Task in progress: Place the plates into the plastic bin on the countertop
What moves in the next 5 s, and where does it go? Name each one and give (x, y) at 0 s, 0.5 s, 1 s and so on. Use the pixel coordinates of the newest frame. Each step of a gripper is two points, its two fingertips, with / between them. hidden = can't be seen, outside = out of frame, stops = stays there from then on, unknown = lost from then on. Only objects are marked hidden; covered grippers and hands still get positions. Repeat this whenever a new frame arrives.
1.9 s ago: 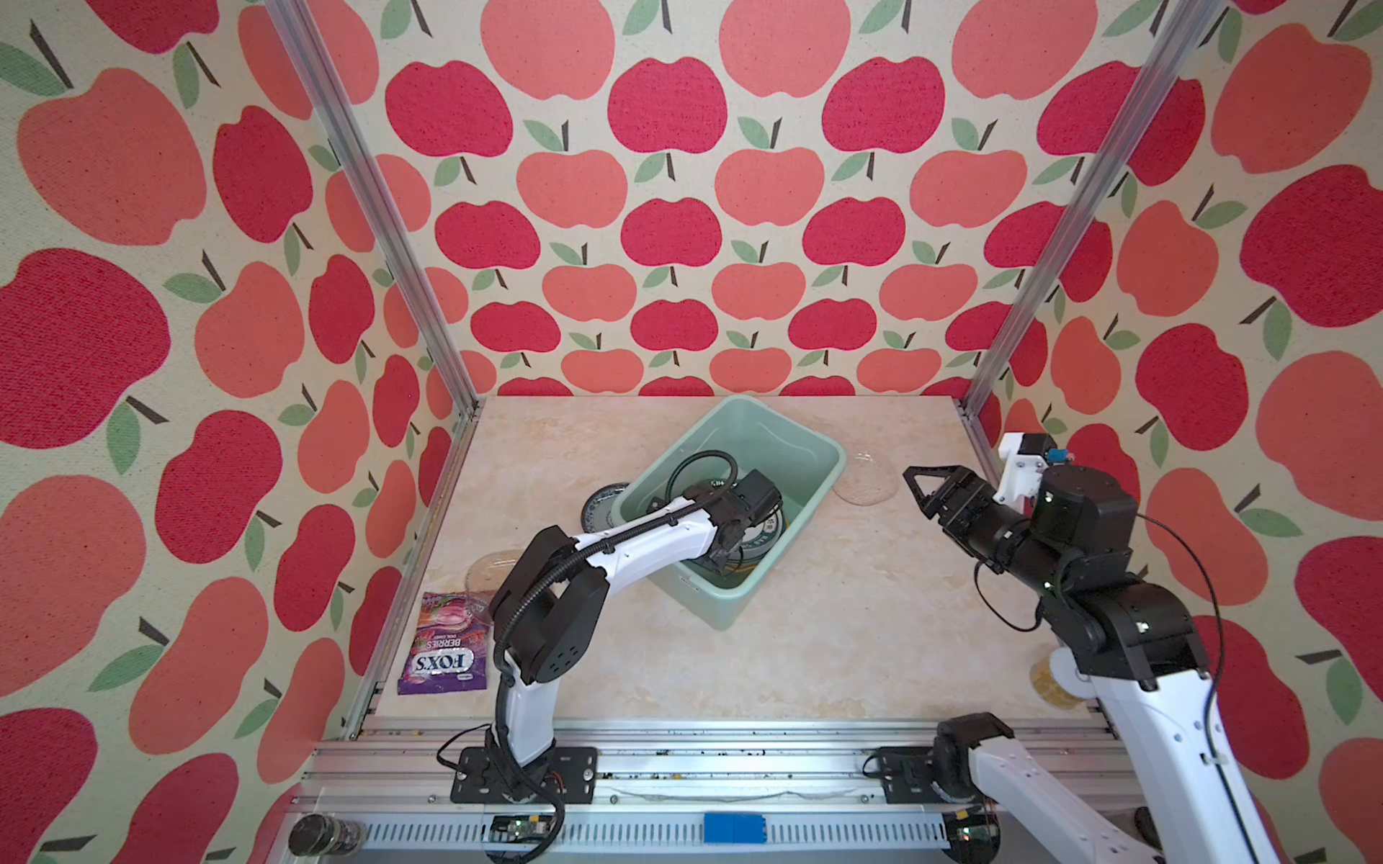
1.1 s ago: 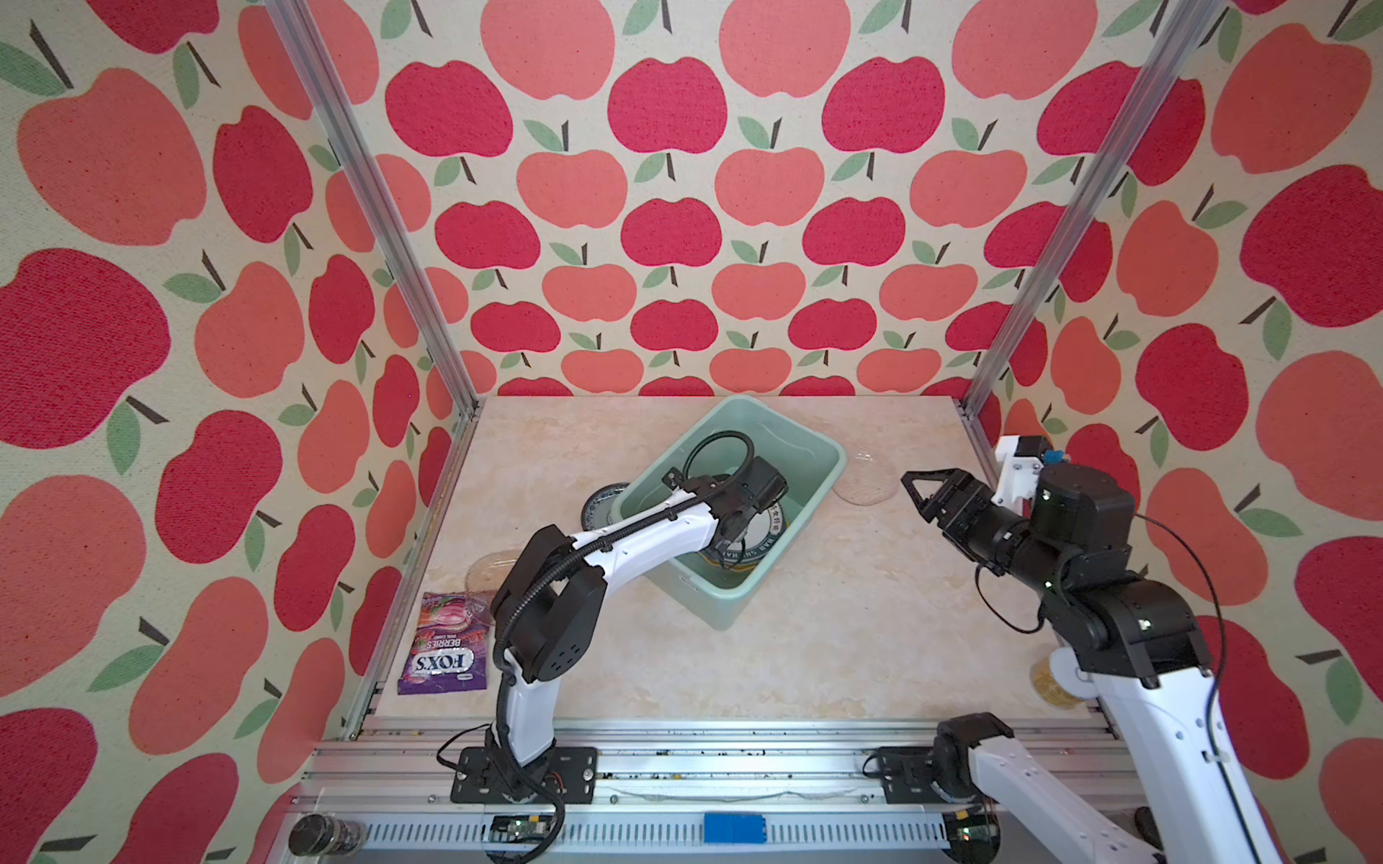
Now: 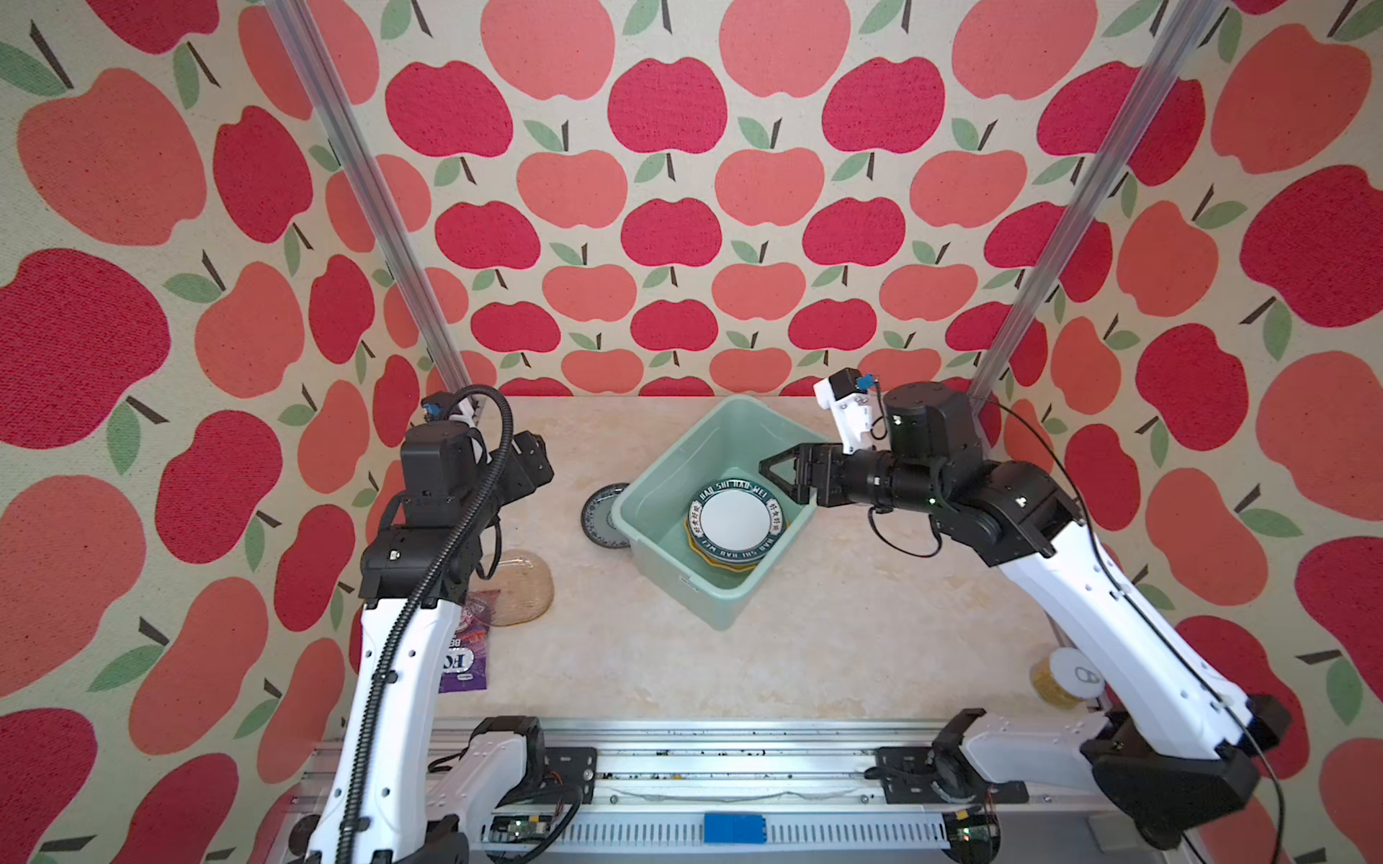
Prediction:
blue patterned plate: (614, 516) (614, 516) (614, 516) (614, 516) (614, 516) (615, 514) (613, 505) (600, 492) (587, 479) (575, 457) (573, 429)
robot's left gripper: (488, 466)/(542, 442) (521, 548)/(556, 515) (539, 531)/(573, 504) (569, 531)/(596, 513) (580, 530)/(596, 518) (587, 527)/(594, 521) (590, 523)/(593, 521) (568, 521)/(570, 520) (552, 502)/(554, 500) (539, 479)/(540, 478) (539, 458)/(540, 456)
robot's right gripper: (761, 466)/(794, 465) (707, 515)/(747, 498) (661, 491)/(714, 468) (648, 479)/(700, 457) (649, 480)/(701, 458) (652, 477)/(704, 456) (653, 476)/(705, 457) (653, 477)/(705, 459) (652, 477)/(705, 461) (654, 480)/(706, 464) (659, 463)/(706, 454)

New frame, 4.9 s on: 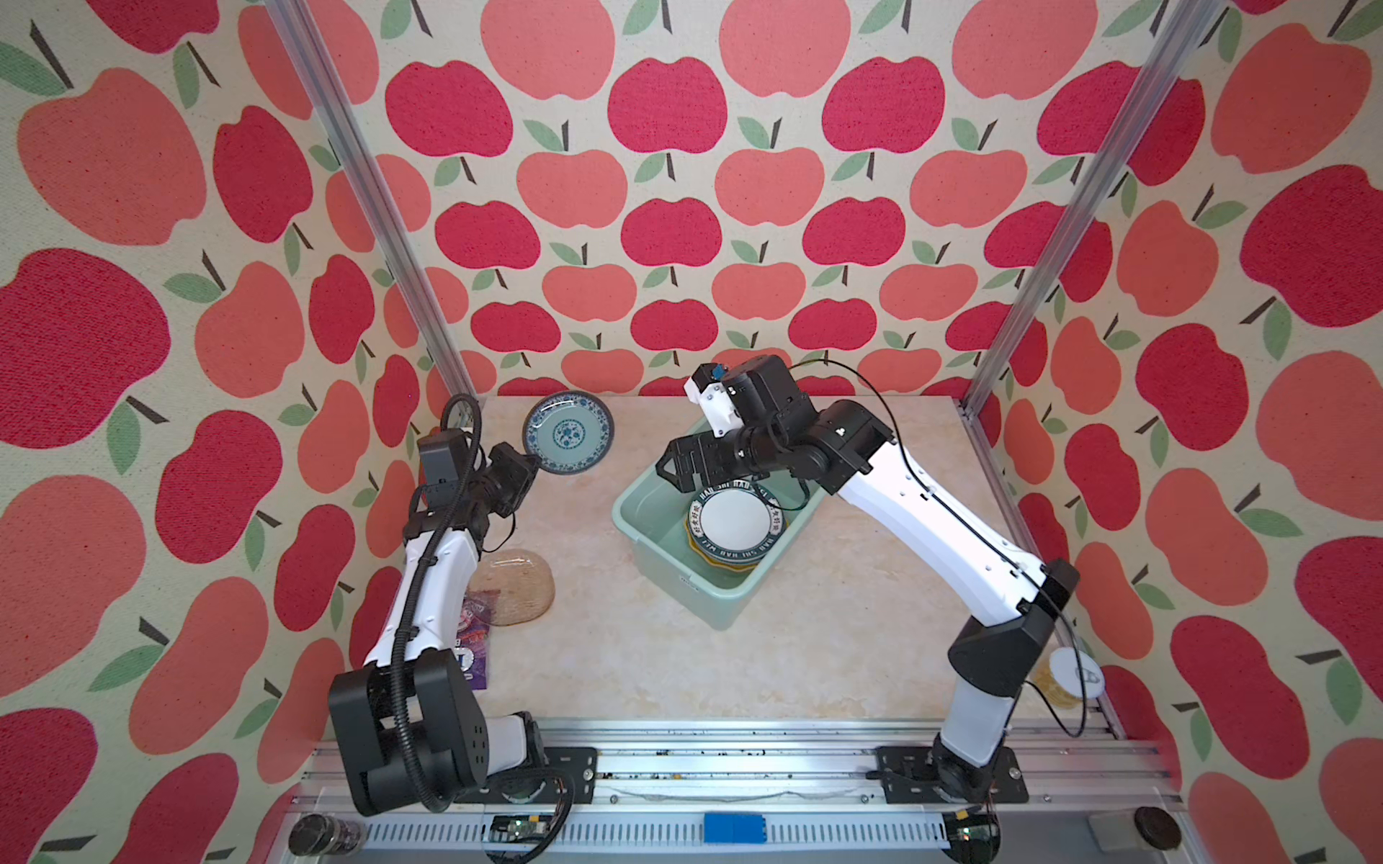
blue patterned plate: (568, 432) (586, 421) (641, 423) (677, 430) (697, 425) (710, 421) (718, 423) (721, 433) (723, 443) (731, 457) (732, 473)
robot's left gripper: (537, 461)/(538, 459) (554, 451)/(555, 449) (608, 450)/(609, 448) (641, 451)/(642, 449) (657, 448)/(658, 446) (665, 444)/(675, 432) (675, 428)/(680, 421) (684, 427)/(686, 425) (683, 440)/(685, 438) (688, 474)/(691, 471) (695, 483)/(697, 480)
robot's right gripper: (658, 469)/(707, 456) (659, 442)/(700, 440) (665, 428)/(699, 430) (684, 437)/(710, 440) (707, 432)/(718, 434) (725, 427)/(729, 428) (729, 437)/(733, 439) (734, 440)/(737, 442) (768, 420)/(794, 435) (841, 413)/(876, 432) (860, 414)/(894, 435)

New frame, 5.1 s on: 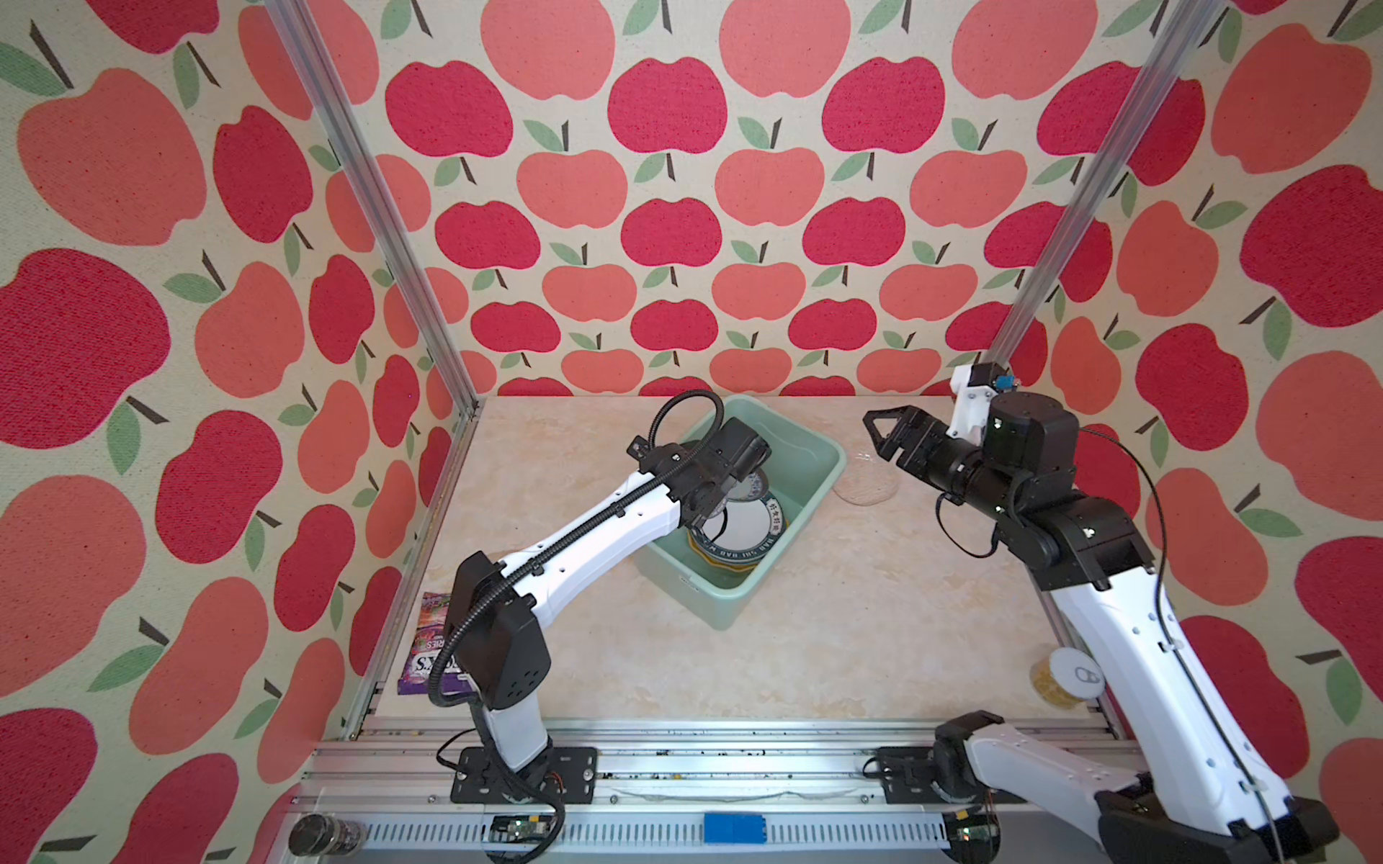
blue patterned plate: (730, 477) (730, 492) (727, 499) (726, 504) (726, 507) (729, 514) stops
robot's left gripper: (696, 488)/(698, 485) (697, 503)/(699, 500) (693, 514)/(695, 512) (690, 522)/(693, 520) (694, 523)/(695, 520) (696, 527)/(698, 523) (694, 547)/(700, 538) (694, 548)/(707, 531) (700, 539)/(713, 522) (710, 529)/(725, 511) (722, 511)/(744, 489)
robot's right gripper: (867, 416)/(902, 437) (889, 421)/(922, 443) (889, 423)/(922, 445) (885, 424)/(919, 447) (888, 428)/(921, 451) stops

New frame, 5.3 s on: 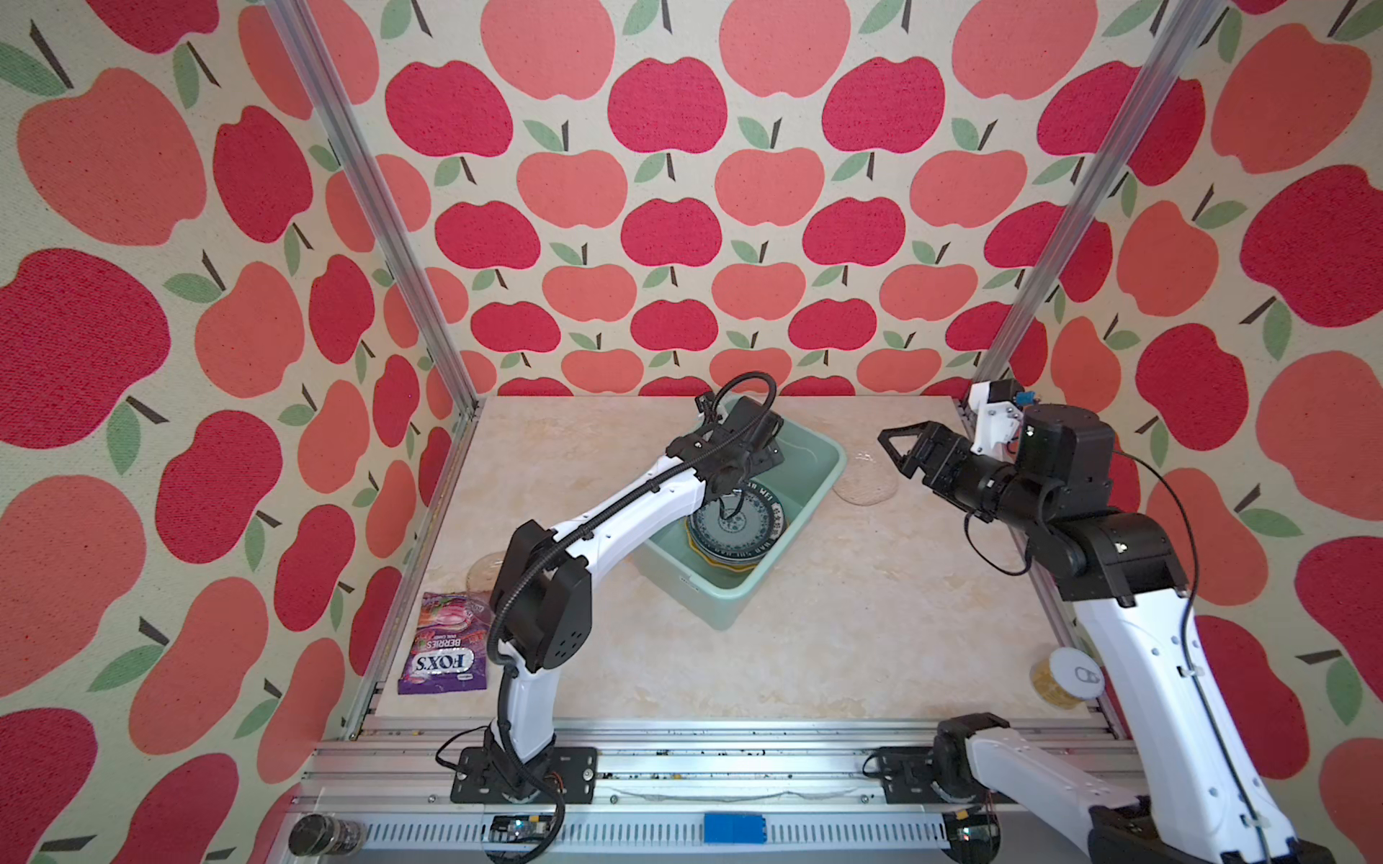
amber translucent plate: (510, 588) (510, 588) (510, 588) (510, 588) (510, 588) (510, 588) (511, 588) (512, 588) (518, 585) (531, 580) (542, 577)
robot's left gripper: (721, 465)/(767, 444) (588, 431)/(648, 411) (452, 588)/(511, 545) (446, 655)/(492, 601) (450, 637)/(488, 593) (451, 609)/(484, 582) (466, 591)/(494, 575) (464, 583)/(489, 571) (472, 579)/(485, 573) (484, 577)/(493, 573) (499, 575)/(512, 569)
robot's right gripper: (882, 435)/(919, 459) (833, 437)/(869, 451) (721, 488)/(760, 477) (601, 572)/(632, 525) (588, 643)/(607, 585) (587, 658)/(603, 600) (591, 637)/(608, 584) (591, 635)/(607, 584) (598, 616)/(616, 568) stops

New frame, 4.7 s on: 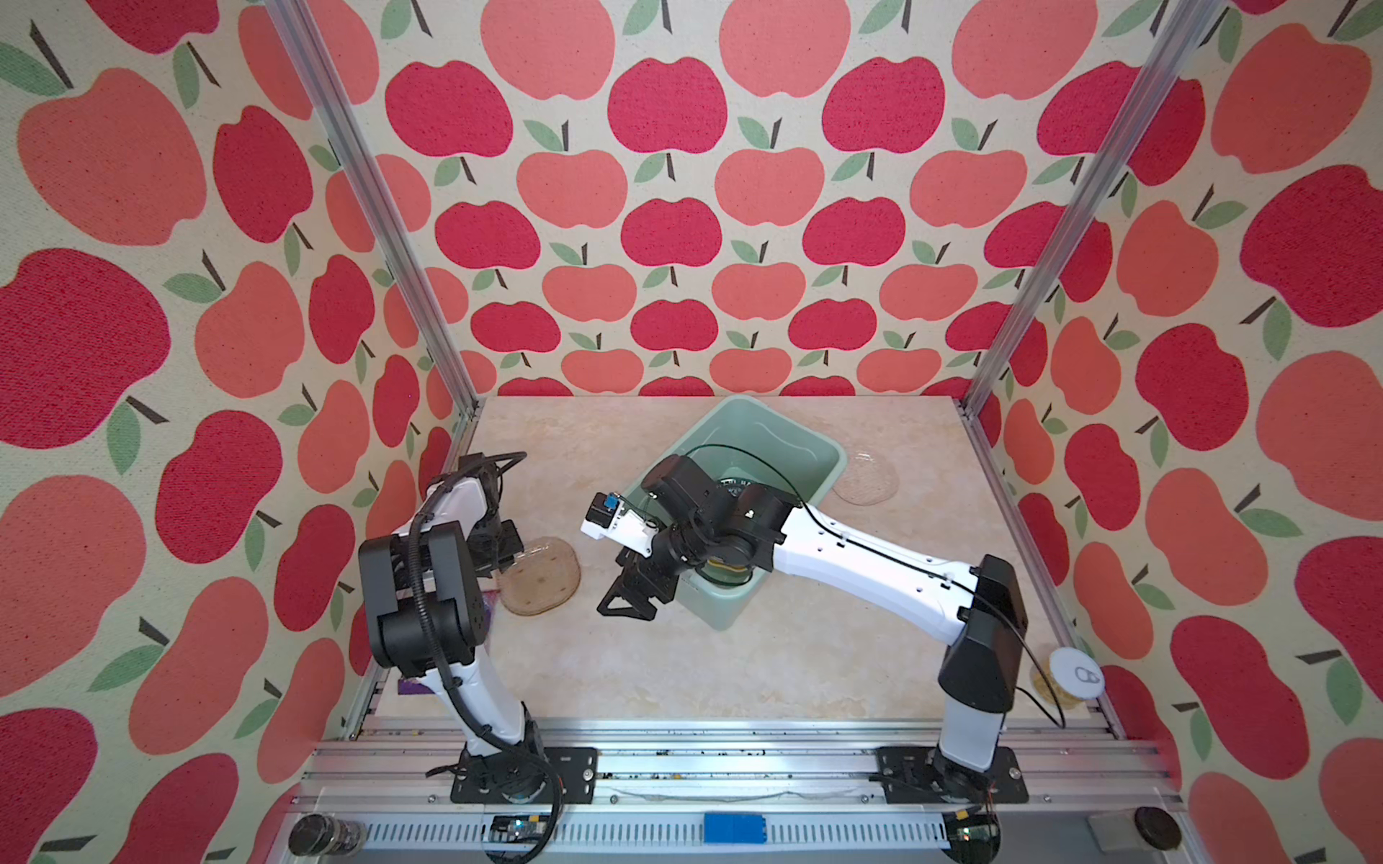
amber translucent plate: (538, 577) (546, 577) (566, 575) (577, 573) (577, 566) (529, 503) (564, 430) (676, 447) (725, 454) (735, 463) (736, 487)
robot's left gripper: (491, 576)/(501, 571) (502, 577)/(517, 570) (526, 578)/(537, 572) (543, 579)/(546, 577) (539, 580)/(540, 579) (496, 531)/(497, 529) (528, 462)/(529, 461) (639, 468)/(640, 467) (689, 476)/(690, 475) (706, 486)/(707, 484) (705, 500)/(706, 499)
robot's right gripper: (601, 611)/(619, 564) (602, 610)/(620, 564) (600, 601)/(619, 555) (600, 592)/(622, 545) (605, 579)/(632, 534) (645, 511)/(690, 483) (758, 429)/(806, 434) (768, 419)/(814, 428) (768, 423)/(812, 433) (804, 405)/(847, 419) (797, 411)/(840, 425)

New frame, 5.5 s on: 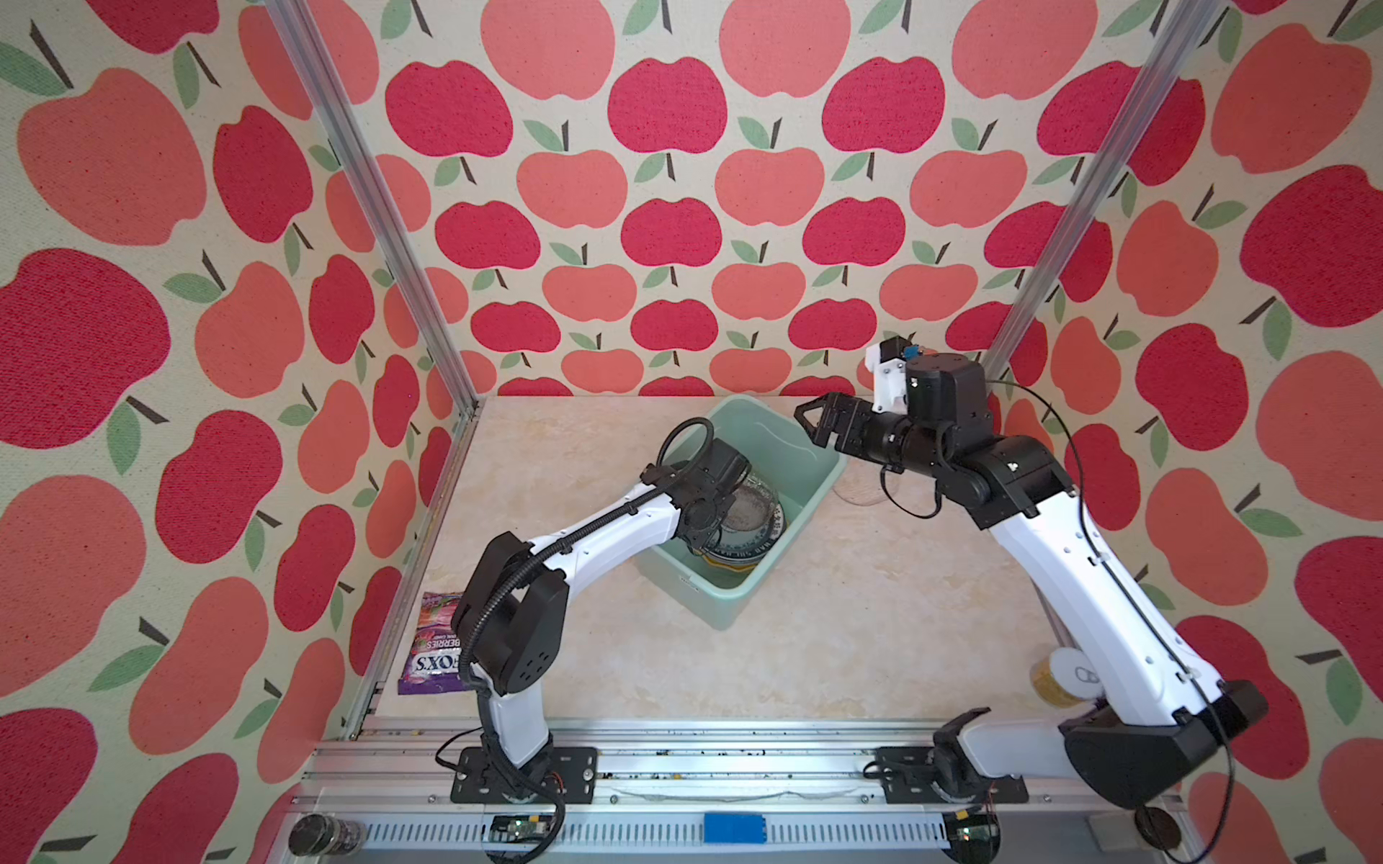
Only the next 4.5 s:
robot's left gripper: (709, 517)/(710, 515) (711, 530)/(712, 529) (709, 539)/(711, 536) (705, 545)/(713, 534) (707, 528)/(734, 502) (711, 450)/(764, 441) (778, 468)/(820, 510) (845, 499)/(873, 550) stops
robot's right gripper: (797, 411)/(840, 425) (802, 409)/(845, 423) (804, 410)/(847, 424) (807, 412)/(850, 426) (812, 418)/(855, 434) (855, 403)/(895, 430) (901, 442)/(932, 475) (890, 483)/(914, 512) (882, 487)/(899, 511) (882, 485)/(892, 497)

